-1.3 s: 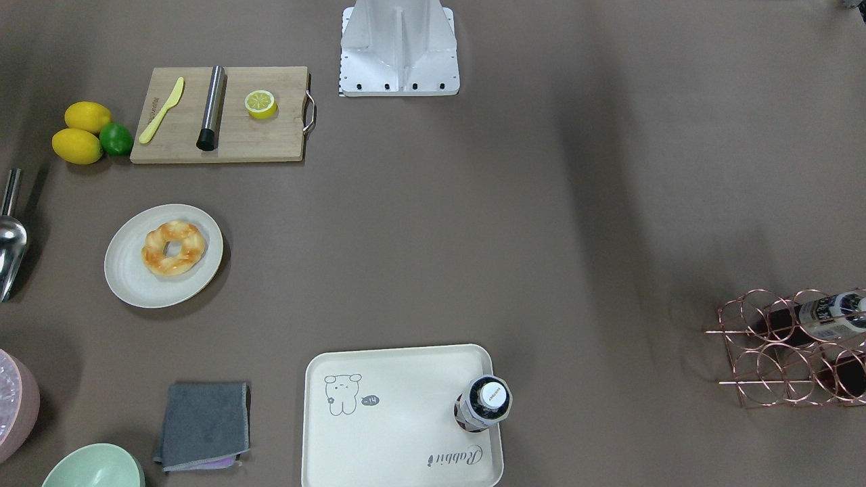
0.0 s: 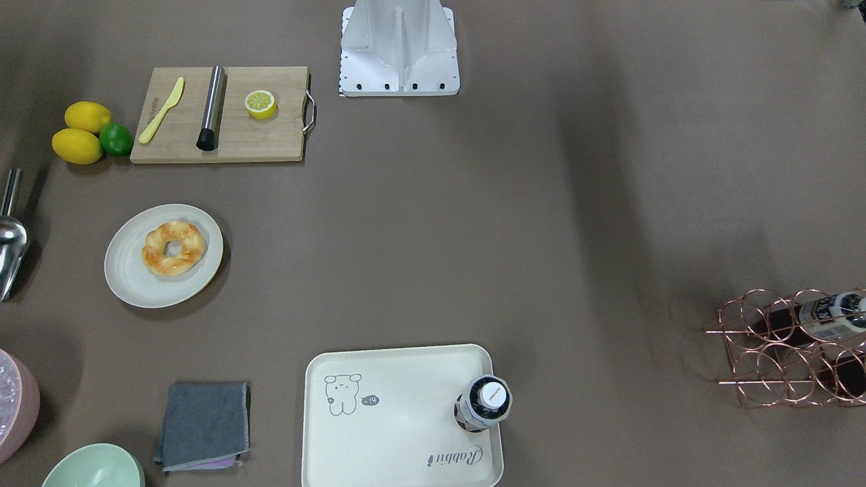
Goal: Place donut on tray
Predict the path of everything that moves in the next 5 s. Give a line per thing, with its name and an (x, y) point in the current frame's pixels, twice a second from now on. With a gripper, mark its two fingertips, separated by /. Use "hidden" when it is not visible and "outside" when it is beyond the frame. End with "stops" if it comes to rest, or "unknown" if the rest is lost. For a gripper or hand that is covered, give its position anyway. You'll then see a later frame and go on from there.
golden glazed donut: (173, 249) (173, 249) (173, 249) (173, 249) (173, 249) (173, 249) (173, 249) (173, 249) (174, 250) (182, 257) (190, 265)
round white plate: (164, 256) (164, 256) (164, 256) (164, 256) (164, 256) (164, 256) (164, 256) (164, 256) (164, 256) (171, 265) (178, 273)
black robot gripper: outside outside outside outside outside outside outside (84, 208)/(90, 227) (117, 228)/(122, 245) (124, 237)/(128, 250) (132, 247)/(134, 255)

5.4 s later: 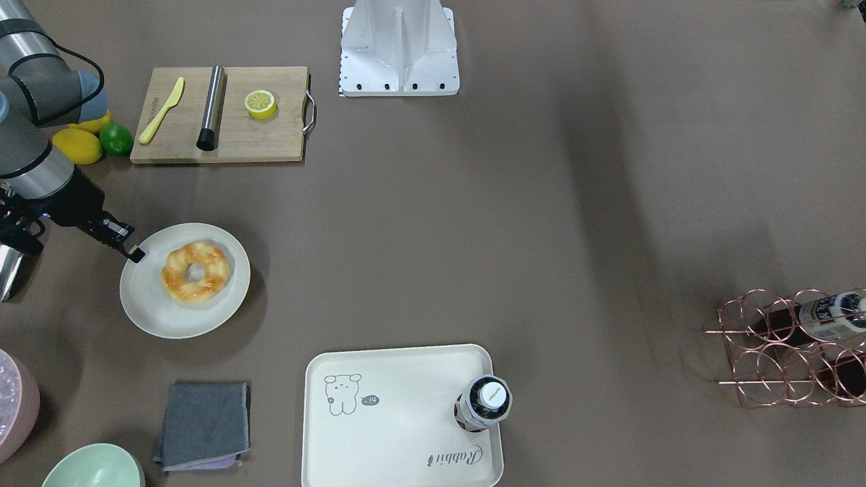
golden glazed donut: (196, 272) (246, 333) (301, 371) (357, 398) (382, 409) stops
round white plate: (184, 280) (234, 345) (288, 381) (344, 405) (368, 414) stops
black robot gripper: (138, 254)/(139, 258) (188, 307)/(190, 310) (250, 334)/(251, 335) (318, 349)/(319, 348) (338, 352)/(338, 353) (320, 345)/(321, 353) (194, 302)/(199, 313) (92, 268)/(100, 279) outside outside outside

